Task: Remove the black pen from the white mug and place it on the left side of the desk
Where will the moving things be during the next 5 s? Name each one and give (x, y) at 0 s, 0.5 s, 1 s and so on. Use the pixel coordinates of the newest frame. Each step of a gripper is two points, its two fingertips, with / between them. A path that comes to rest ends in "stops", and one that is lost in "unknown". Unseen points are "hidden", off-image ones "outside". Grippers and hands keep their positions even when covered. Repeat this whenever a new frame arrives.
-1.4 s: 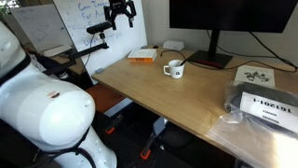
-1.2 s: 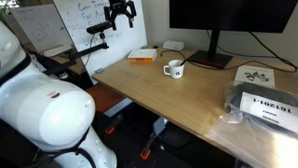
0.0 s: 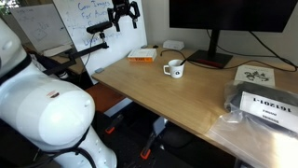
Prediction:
black pen: (180, 66) (180, 66) (180, 66) (180, 66) (180, 66) (180, 66) (180, 66) (180, 66) (180, 65) (178, 59) (166, 58)
gripper: (135, 29)/(120, 32) (152, 43)/(136, 46) (157, 46)/(141, 51) (157, 47)/(142, 52) (169, 54)/(159, 59) (175, 58)/(172, 61) (176, 62)/(175, 65) (180, 64)/(178, 67) (180, 66)/(180, 67) (178, 60)/(178, 61) (173, 60)/(173, 60)

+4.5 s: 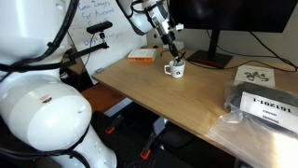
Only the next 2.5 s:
black pen: (179, 59) (167, 58) (155, 58) (146, 64) (157, 63) (158, 63)
gripper: (179, 61)/(179, 61) (174, 59)/(174, 60) (156, 58)/(155, 59) (146, 64)/(146, 65) (158, 62)/(158, 63) (161, 56)/(161, 60)

